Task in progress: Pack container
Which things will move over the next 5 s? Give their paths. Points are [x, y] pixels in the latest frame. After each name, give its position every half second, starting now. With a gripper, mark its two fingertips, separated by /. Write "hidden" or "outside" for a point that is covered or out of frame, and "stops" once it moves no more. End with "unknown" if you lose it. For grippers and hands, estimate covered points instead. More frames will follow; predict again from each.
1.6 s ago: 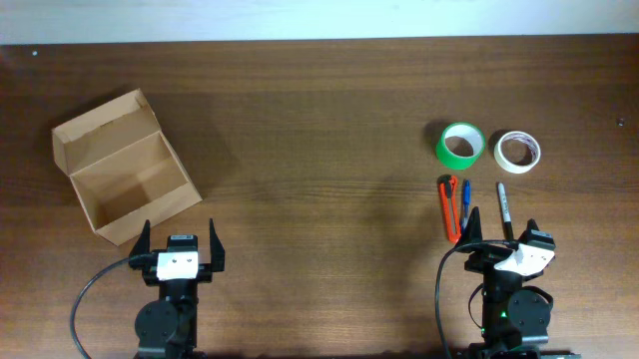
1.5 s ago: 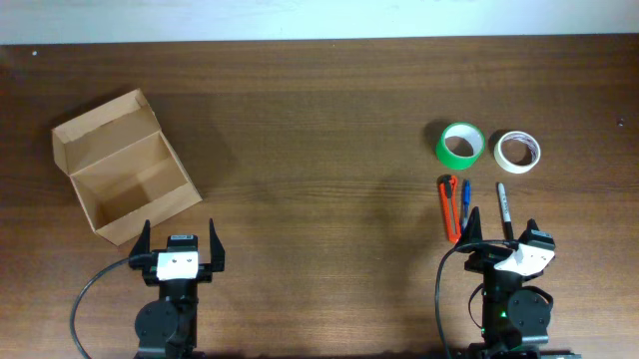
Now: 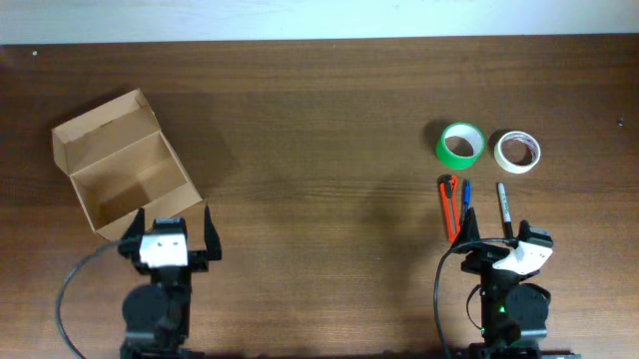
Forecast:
open cardboard box: [126, 166] [126, 166] [126, 166] [126, 166] [126, 166] [126, 166] [129, 138] [175, 94] [287, 109] [341, 137] [347, 142]
robot's left gripper: [144, 210]/[203, 206] [124, 142]/[186, 139] [114, 114]/[178, 114] [138, 148]/[181, 146] [149, 153]/[186, 144] [177, 175]/[193, 169] [189, 169]/[189, 169] [237, 108]/[237, 108] [357, 159]/[358, 159] [390, 179]/[390, 179] [371, 171]/[411, 175]
robot's right gripper: [471, 211]/[520, 223] [476, 209]/[528, 224] [492, 167]/[552, 182] [483, 176]/[540, 194] [541, 175]/[589, 208] [559, 177]/[603, 214] [560, 176]/[604, 212] [615, 169]/outside [620, 170]/outside [616, 167]/outside [604, 162]/outside

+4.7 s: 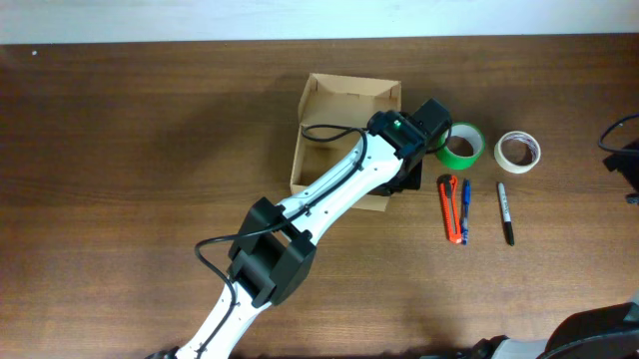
green tape roll: [460, 146] [460, 146] [460, 146] [460, 146] [460, 146] [459, 147] [453, 139] [437, 73] [376, 105] [335, 148] [324, 157]
robot's left gripper: [391, 181]/[391, 181] [371, 146]/[416, 153] [270, 54]/[323, 55] [86, 83]/[142, 65] [69, 100]/[123, 79] stops
robot's right gripper: [613, 166]/outside [599, 160]/[637, 203] [538, 143]/[586, 173] [482, 145]/[531, 164] [468, 137]/[505, 158] [459, 153]/[482, 172] [472, 164]/[472, 165] [473, 69]/[474, 69] [374, 107]/[374, 107] [351, 149]/[351, 149] [341, 156]/[341, 156]

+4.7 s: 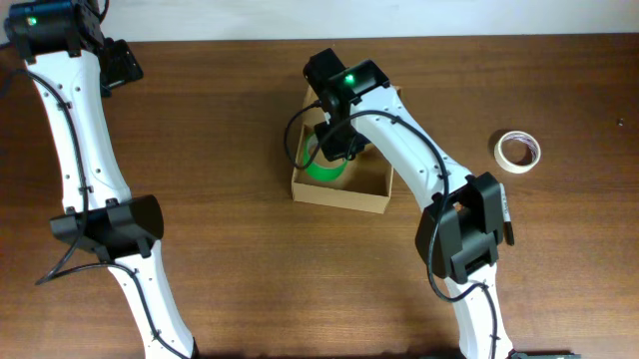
white tape roll: [517, 152] [517, 152] [517, 152] [517, 152] [517, 152] [517, 152] [517, 153] [518, 156] [517, 161] [501, 98] [404, 94]
robot's right gripper: [343, 151]/[343, 151] [338, 157]/[339, 157] [337, 152]/[343, 150] [351, 141]/[363, 136] [547, 74]/[583, 81] [547, 141]/[573, 157] [534, 158]/[556, 175] [525, 164]/[544, 179] [531, 177]/[531, 178] [544, 102]/[544, 103] [397, 84]/[398, 83]

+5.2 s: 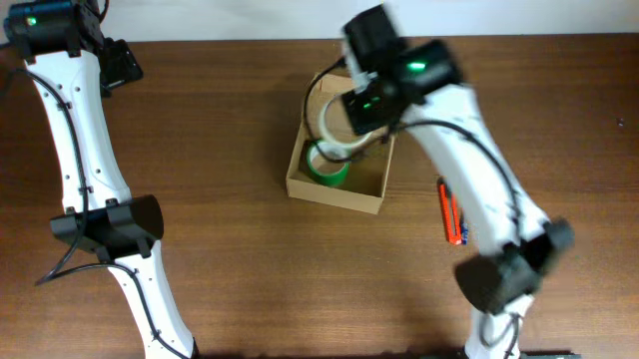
white tape roll: [346, 122] [332, 143] [326, 151] stops
orange utility knife: [450, 209] hidden hidden [450, 209] [450, 209] [450, 209] [450, 209] [450, 209] [448, 209] [442, 142] [380, 129]
robot's right gripper: [365, 116]/[365, 116] [350, 135]/[351, 135] [341, 143]/[342, 142] [333, 146]/[343, 142] [348, 121]/[365, 113] [499, 150]/[532, 152] [449, 198]/[475, 198] [437, 209]/[461, 209] [445, 209]/[447, 209] [464, 122]/[467, 122] [364, 135]/[366, 133]

